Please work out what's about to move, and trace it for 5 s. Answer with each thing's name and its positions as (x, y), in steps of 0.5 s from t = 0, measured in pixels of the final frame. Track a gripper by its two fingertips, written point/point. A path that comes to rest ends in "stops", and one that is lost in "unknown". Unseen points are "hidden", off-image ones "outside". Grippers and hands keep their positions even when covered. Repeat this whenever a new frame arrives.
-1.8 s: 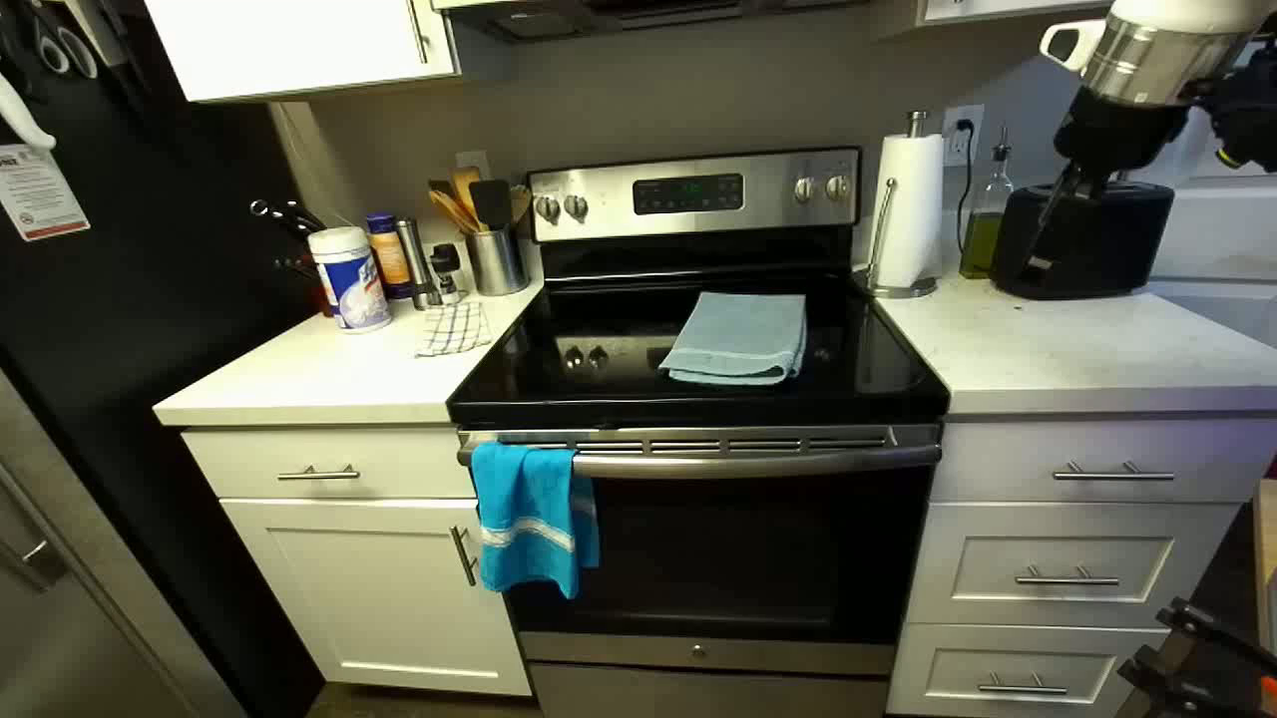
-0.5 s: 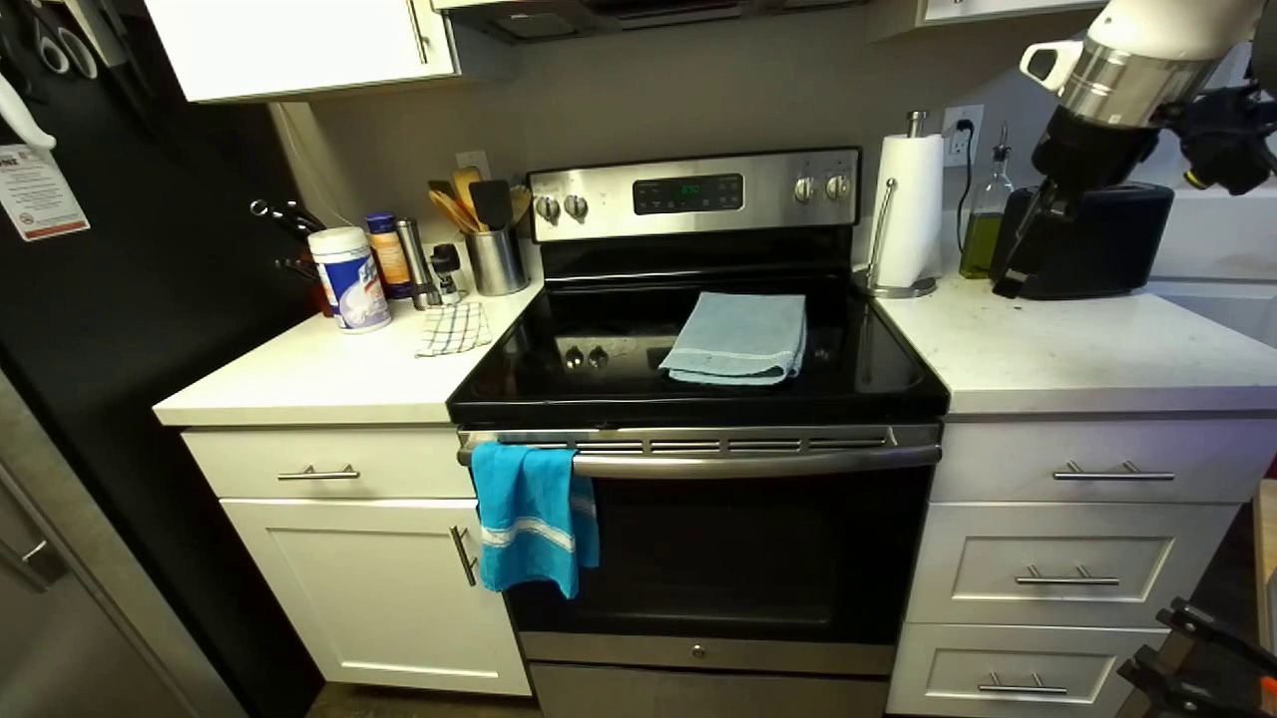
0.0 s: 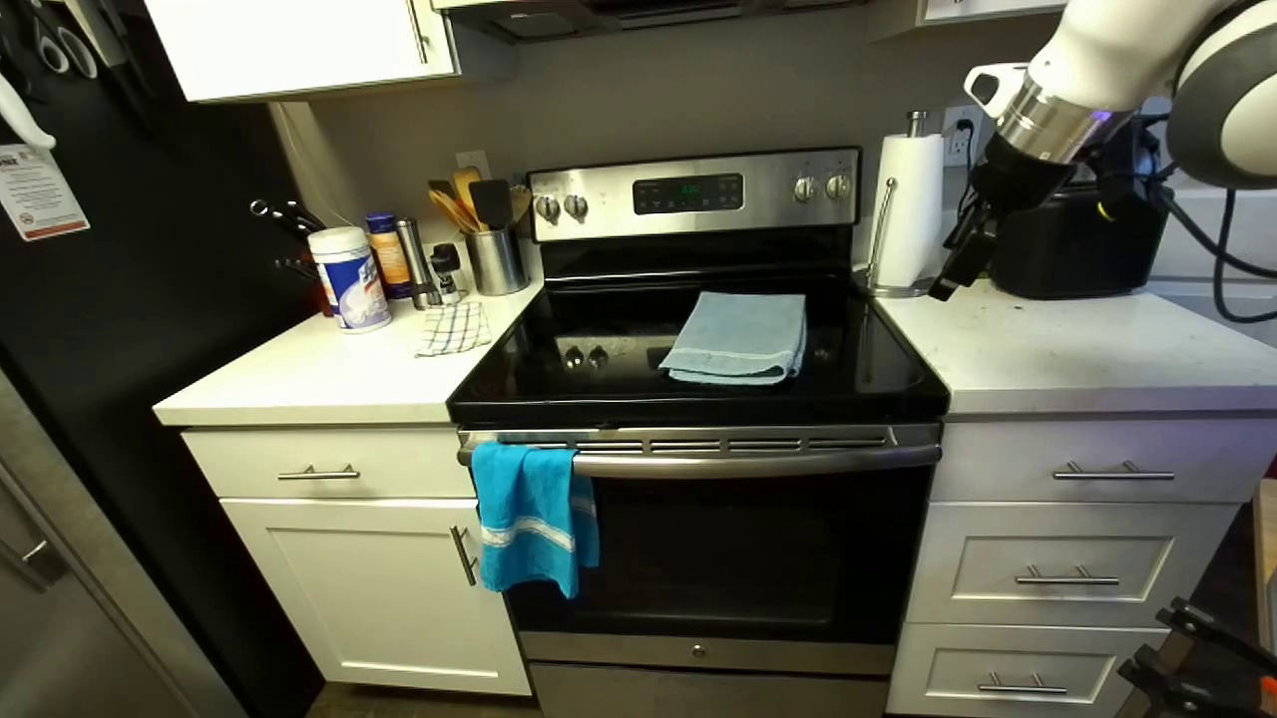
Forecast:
gripper: (950, 250)/(936, 295) (908, 270)/(897, 318) (886, 280)/(873, 328) (886, 280)/(873, 328) (874, 283)/(860, 329) (802, 273)/(777, 318) (747, 292)/(719, 340) (725, 317)/(697, 362) (737, 335)/(711, 382) (749, 345)/(724, 392) (750, 342)/(725, 388)

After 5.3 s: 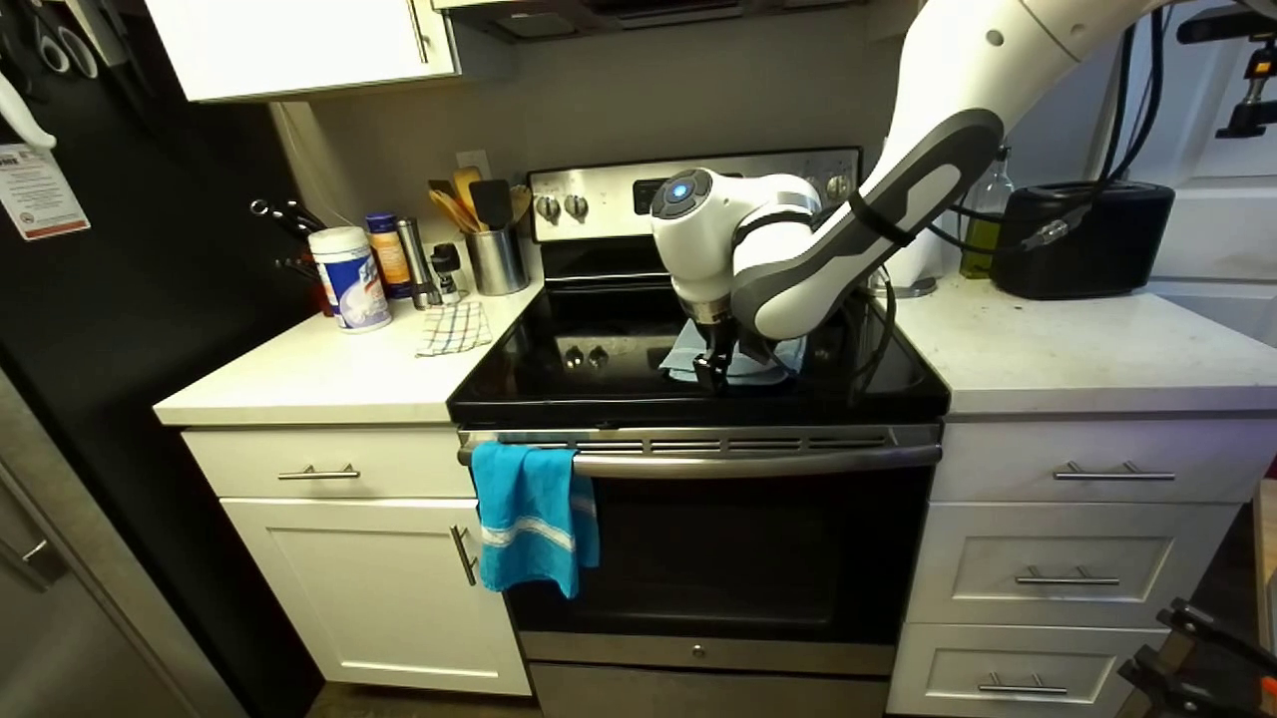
gripper: (749, 339)/(723, 383) (751, 337)/(725, 379) (748, 341)/(722, 383) (728, 343)/(710, 387) (727, 342)/(714, 387) (741, 346)/(727, 390) (756, 346)/(740, 388) (764, 340)/(748, 382) (767, 323)/(752, 367) (765, 326)/(754, 359) (758, 340)/(755, 350)

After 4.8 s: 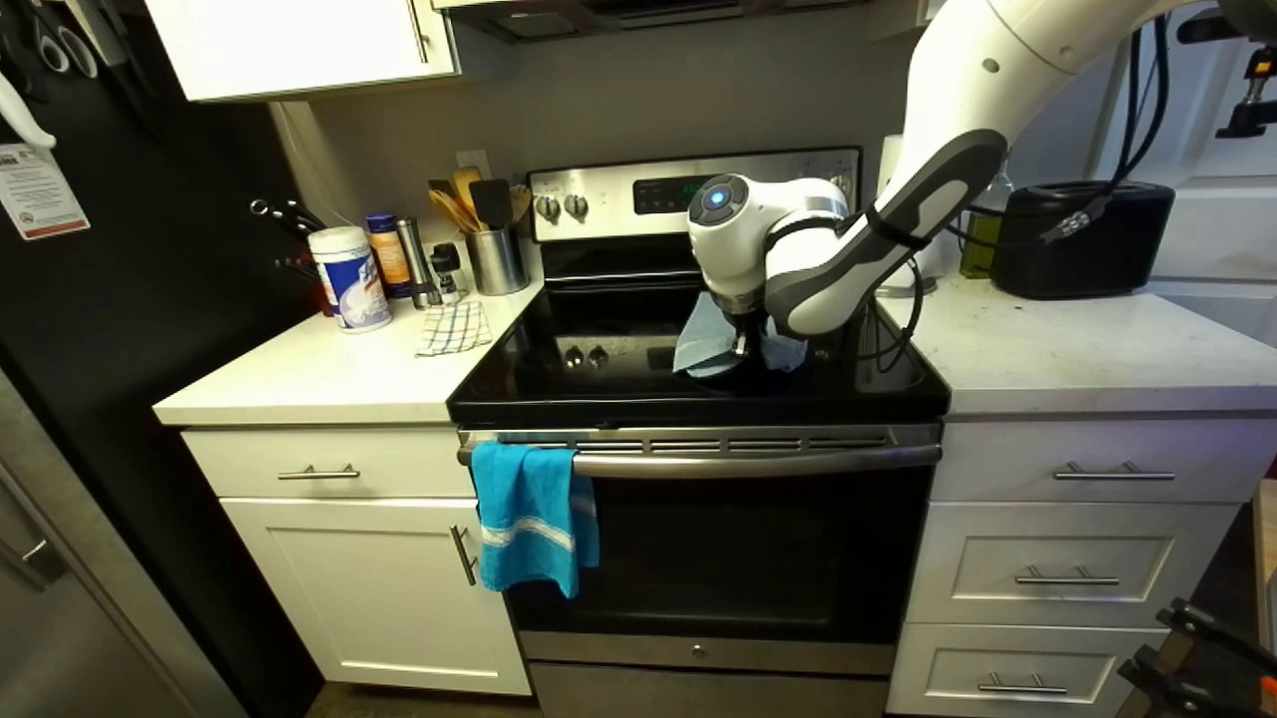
light blue folded towel: (742, 333) (742, 333) (744, 327) (746, 321) (748, 321) (740, 358) (738, 370) (735, 379) stops
gripper: (761, 334)/(755, 354) (758, 343)/(756, 349) (755, 336)/(753, 342) (765, 281)/(762, 287) (759, 306)/(756, 312) (755, 354)/(750, 368) (757, 352)/(741, 389) (753, 349)/(734, 399) (752, 368)/(734, 420) (759, 339)/(745, 396) (769, 339)/(754, 398)

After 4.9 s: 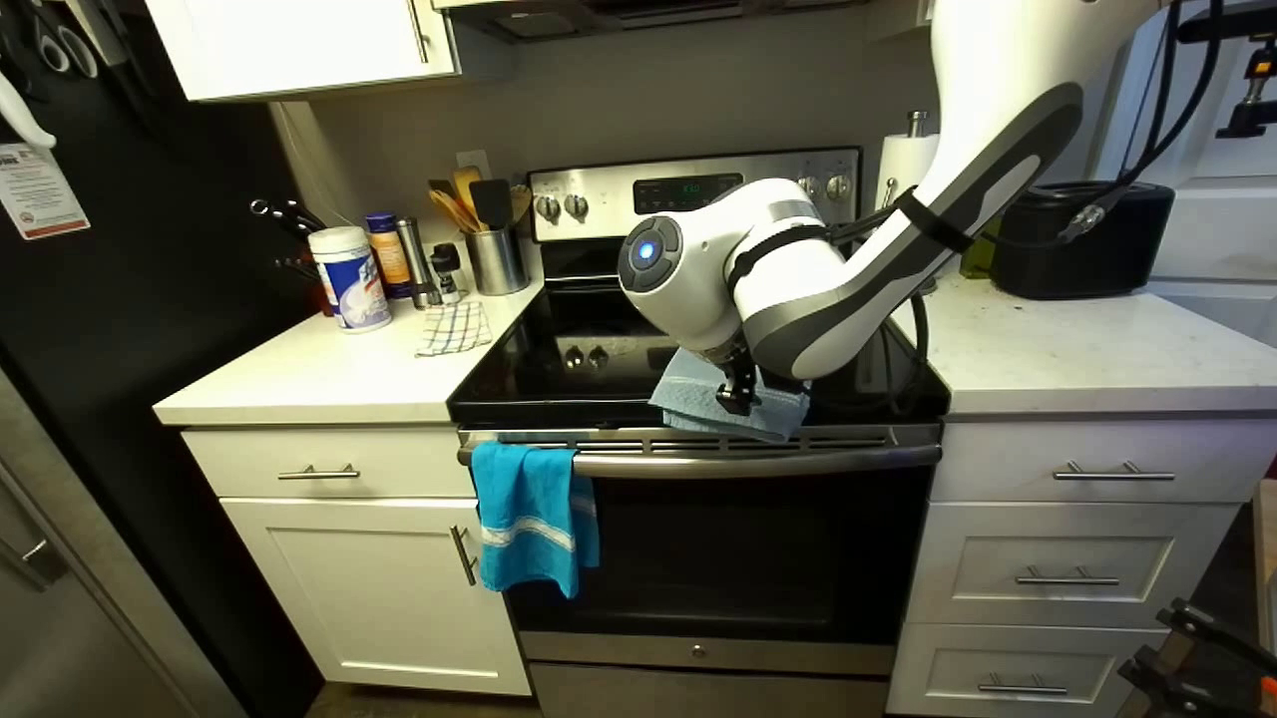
gripper: (767, 338)/(753, 396) (774, 351)/(759, 410) (765, 369)/(751, 429) (761, 369)/(749, 428) (761, 368)/(750, 426) (761, 366)/(750, 423) (753, 355)/(740, 412) (744, 336)/(729, 393) (742, 321)/(725, 379) (741, 328)/(723, 386) (739, 355)/(723, 414)

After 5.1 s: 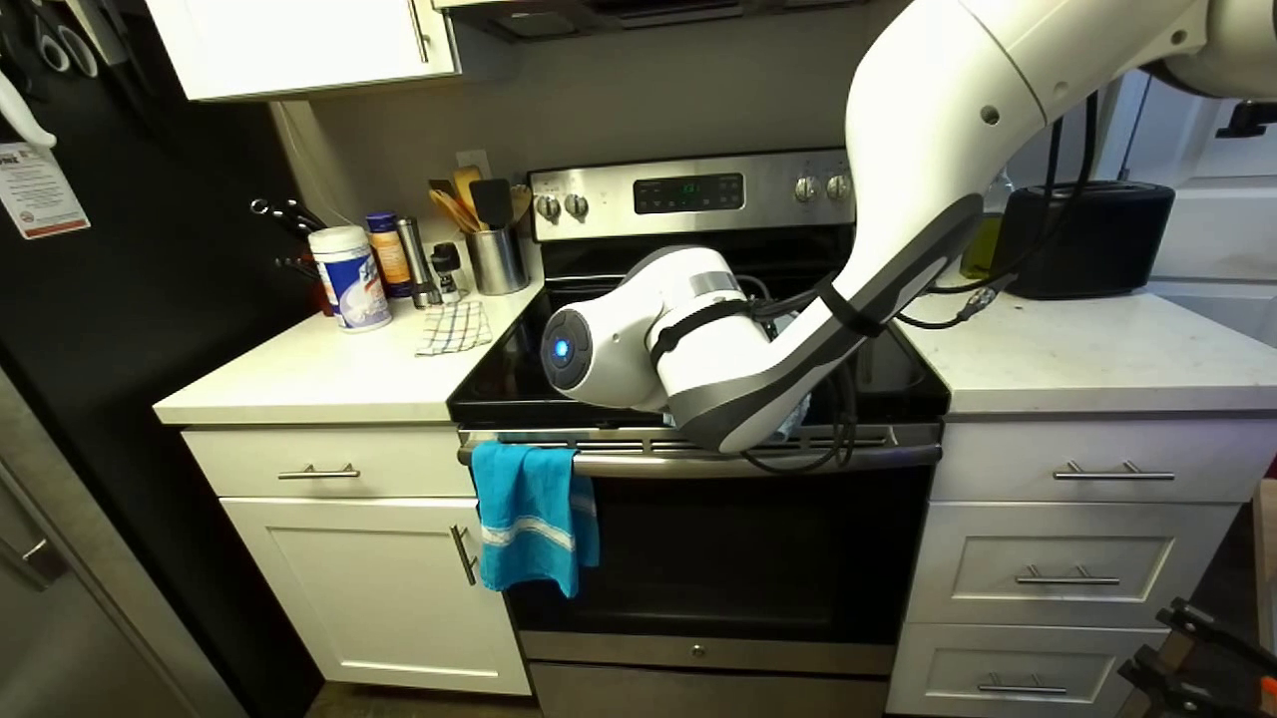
gripper: (740, 356)/(725, 416) (756, 375)/(744, 433) (766, 380)/(756, 438) (769, 376)/(759, 433) (771, 370)/(761, 427) (772, 370)/(762, 427) (776, 376)/(767, 432) (772, 370)/(763, 426) (756, 338)/(743, 396) (752, 323)/(737, 382) (762, 303)/(743, 361)

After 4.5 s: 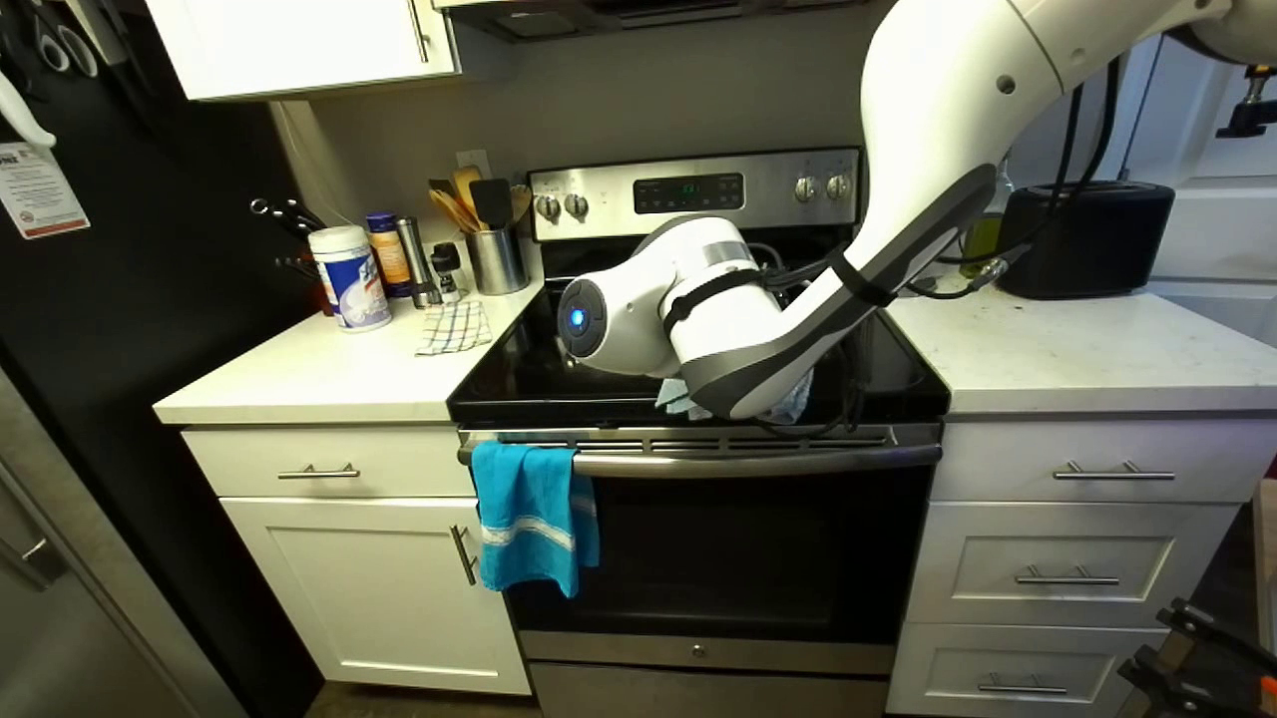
gripper: (752, 324)/(737, 383) (761, 305)/(743, 362) (768, 293)/(748, 350) (770, 293)/(750, 350) (783, 285)/(762, 341) (795, 283)/(772, 338) (798, 284)/(775, 339) (784, 314)/(764, 371) (782, 318)/(762, 375) (775, 333)/(763, 367) (770, 348)/(769, 354)

